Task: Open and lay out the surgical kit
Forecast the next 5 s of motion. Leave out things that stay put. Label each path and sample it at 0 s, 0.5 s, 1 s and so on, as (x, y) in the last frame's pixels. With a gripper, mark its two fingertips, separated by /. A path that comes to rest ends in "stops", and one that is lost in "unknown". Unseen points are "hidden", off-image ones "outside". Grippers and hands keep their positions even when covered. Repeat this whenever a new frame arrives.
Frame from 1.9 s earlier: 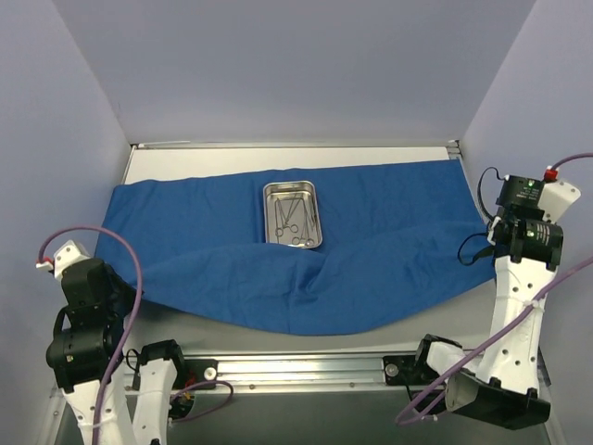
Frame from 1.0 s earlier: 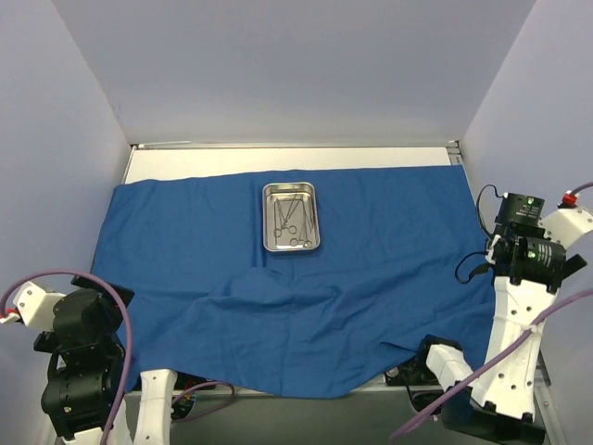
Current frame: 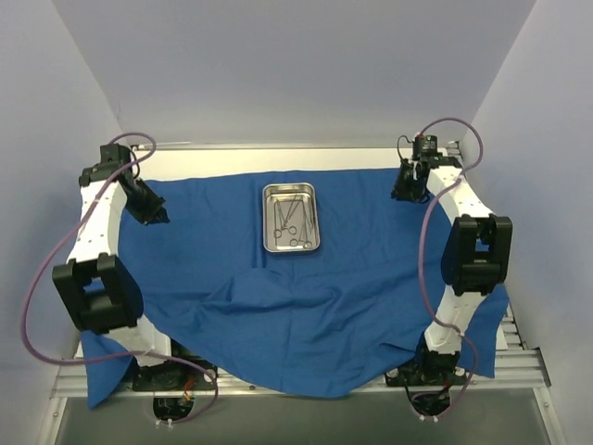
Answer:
blue surgical drape: (294, 277) (294, 277) (293, 275) (292, 271) (292, 269) (292, 268) (292, 268) (292, 268) (295, 263) (296, 259) (296, 255)
steel instrument tray: (291, 217) (291, 217) (291, 214) (290, 207) (291, 204) (291, 203) (291, 203) (291, 203) (297, 197) (299, 192) (300, 189)
steel tweezers: (275, 217) (275, 217) (275, 214) (276, 207) (277, 204) (277, 203) (277, 203) (277, 203) (282, 197) (284, 192) (285, 189)
steel scalpel handle: (310, 215) (310, 215) (310, 212) (310, 207) (310, 204) (310, 203) (310, 203) (311, 203) (316, 197) (317, 193) (319, 190)
left gripper: (159, 222)/(170, 221) (180, 226)/(185, 224) (193, 223)/(197, 219) (198, 208)/(202, 205) (196, 194)/(201, 190) (185, 192)/(192, 189) (195, 228)/(203, 225) (195, 228)/(200, 225) (197, 219)/(203, 216) (196, 215)/(201, 211) (195, 211)/(200, 207)
right gripper: (392, 197)/(403, 200) (373, 211)/(379, 213) (366, 206)/(371, 209) (363, 186)/(367, 190) (369, 169)/(374, 173) (385, 177)/(394, 180) (387, 220)/(405, 223) (385, 219)/(408, 221) (391, 210)/(412, 213) (392, 205)/(413, 208) (392, 200)/(413, 204)

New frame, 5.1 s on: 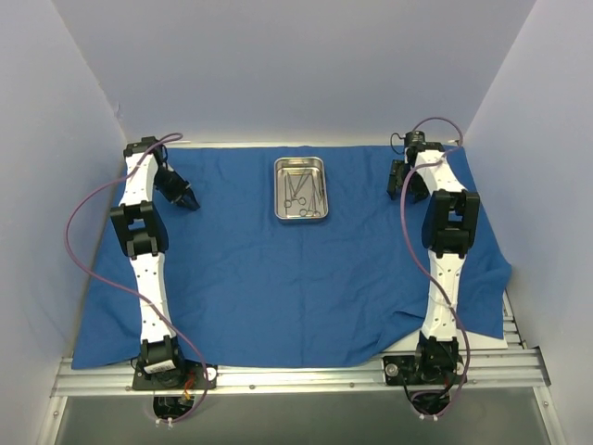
left gripper: (195, 210)/(200, 207) (194, 208)/(199, 203) (186, 198)/(194, 193) (178, 215)/(185, 210) (182, 222)/(189, 219) (185, 229)/(192, 225) (196, 239)/(202, 235) (194, 243)/(199, 239) (191, 244)/(197, 239) (190, 242)/(197, 236) (194, 235)/(204, 229)
right gripper: (392, 199)/(413, 203) (389, 195)/(411, 197) (387, 192)/(410, 196) (395, 209)/(421, 214) (390, 210)/(416, 215) (401, 216)/(423, 223) (427, 258)/(434, 260) (443, 281)/(448, 283) (461, 287)/(471, 289) (430, 237)/(449, 243) (390, 201)/(410, 209)

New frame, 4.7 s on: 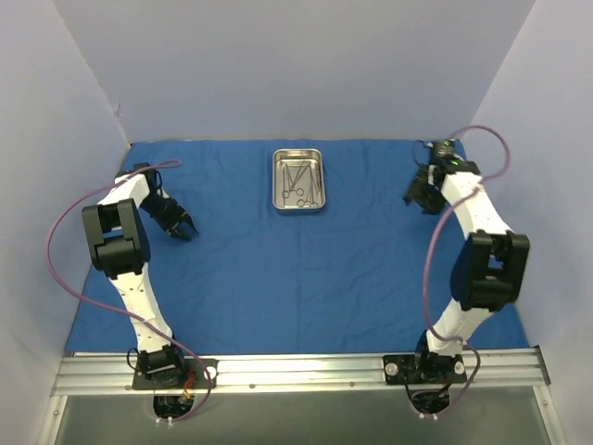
steel instrument tray: (298, 181) (298, 181) (298, 181) (298, 181) (298, 181) (299, 181) (300, 181) (294, 186) (271, 201) (251, 237) (247, 262)
steel tweezers: (284, 182) (284, 182) (284, 182) (284, 182) (284, 182) (284, 182) (285, 182) (278, 188) (255, 205) (235, 244) (232, 271)
steel scalpel handle: (316, 182) (316, 182) (316, 182) (316, 182) (316, 182) (316, 182) (316, 182) (310, 185) (288, 197) (265, 229) (259, 250)
left gripper: (190, 240)/(198, 234) (198, 232)/(208, 224) (206, 223)/(219, 215) (214, 214)/(229, 206) (214, 214)/(229, 206) (214, 215)/(229, 207) (212, 216)/(227, 208) (206, 215)/(221, 207) (190, 213)/(205, 204) (176, 218)/(191, 208) (177, 228)/(192, 218)
right gripper: (406, 204)/(425, 213) (377, 199)/(397, 206) (348, 194)/(369, 199) (319, 189)/(341, 192) (317, 192)/(331, 192) (320, 191)/(326, 191) (321, 193)/(326, 192) (315, 195)/(320, 194) (294, 205)/(299, 203) (275, 235)/(279, 231) (267, 252)/(276, 246)

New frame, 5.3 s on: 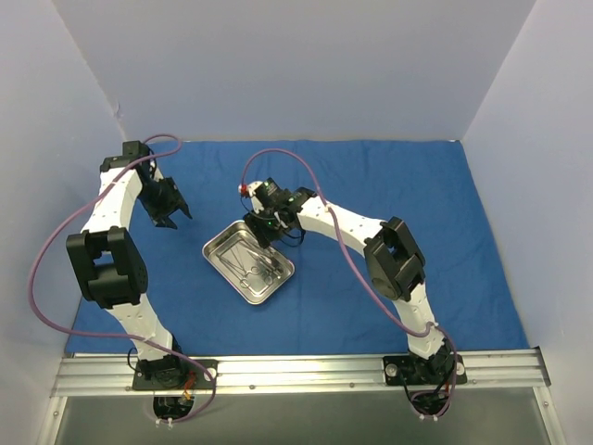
steel tweezers: (233, 271) (233, 271) (233, 271) (233, 271) (233, 271) (234, 270) (241, 266) (253, 258) (279, 235) (310, 209) hidden
right gripper: (262, 248)/(276, 239) (234, 259)/(249, 249) (237, 268)/(250, 259) (239, 270)/(249, 263) (241, 273)/(250, 267) (242, 272)/(248, 268) (245, 268)/(249, 265) (251, 259)/(255, 256) (276, 236)/(280, 234) (325, 210)/(329, 209) (391, 211)/(395, 210)

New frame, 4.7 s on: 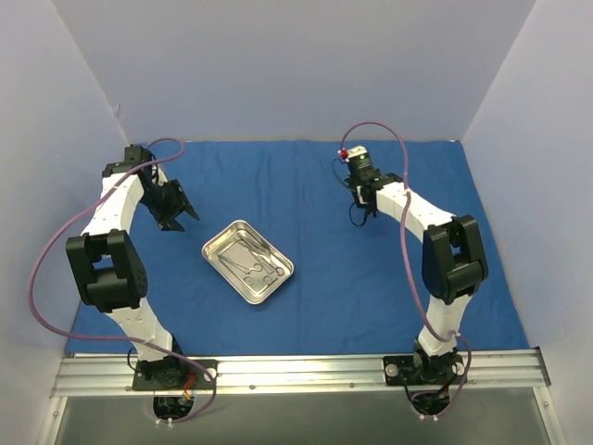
steel scalpel handle: (259, 250) (259, 250) (259, 250) (259, 250) (259, 250) (259, 250) (259, 250) (259, 250) (257, 248) (250, 236) (275, 218)
left gripper: (184, 231)/(199, 220) (185, 229)/(200, 219) (186, 229)/(201, 218) (190, 232)/(205, 221) (214, 244)/(228, 233) (242, 258)/(253, 247) (243, 252)/(256, 242) (246, 249)/(256, 242) (248, 244)/(252, 241) (244, 234)/(248, 232) (274, 219)/(275, 215)
right gripper: (362, 208)/(366, 207) (415, 213)/(419, 213) (415, 217)/(422, 217) (399, 211)/(415, 212) (366, 206)/(389, 209) (357, 216)/(380, 220) (358, 220)/(381, 224) (355, 224)/(378, 227) (353, 224)/(376, 228) (325, 216)/(347, 217) (289, 216)/(296, 222)

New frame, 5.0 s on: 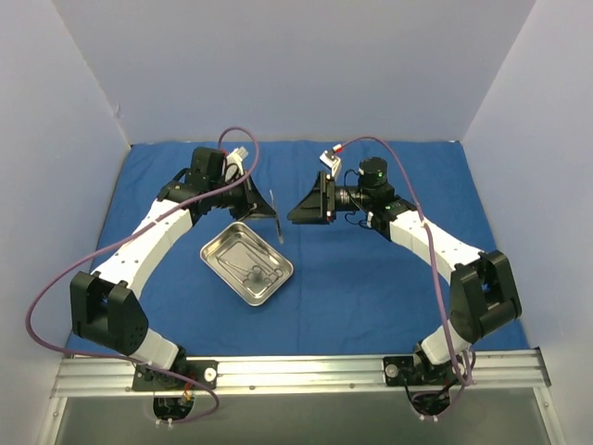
steel scalpel handle: (276, 217) (285, 216) (291, 213) (302, 208) (353, 209) (411, 216) (410, 211) (410, 211) (410, 211) (410, 211) hidden
left gripper: (275, 218)/(277, 214) (283, 216)/(285, 212) (289, 213)/(290, 209) (276, 209)/(281, 203) (242, 211)/(255, 204) (229, 229)/(243, 223) (219, 231)/(233, 225) (217, 231)/(231, 225) (218, 233)/(232, 228) (220, 239)/(234, 234) (234, 249)/(245, 244)
right gripper: (287, 216)/(293, 222) (289, 221)/(293, 228) (289, 221)/(292, 226) (298, 216)/(301, 220) (349, 215)/(352, 217) (408, 218)/(412, 218) (407, 211)/(411, 211) (406, 212)/(412, 212) (401, 211)/(415, 212) (392, 197)/(411, 199) (384, 211)/(405, 213)

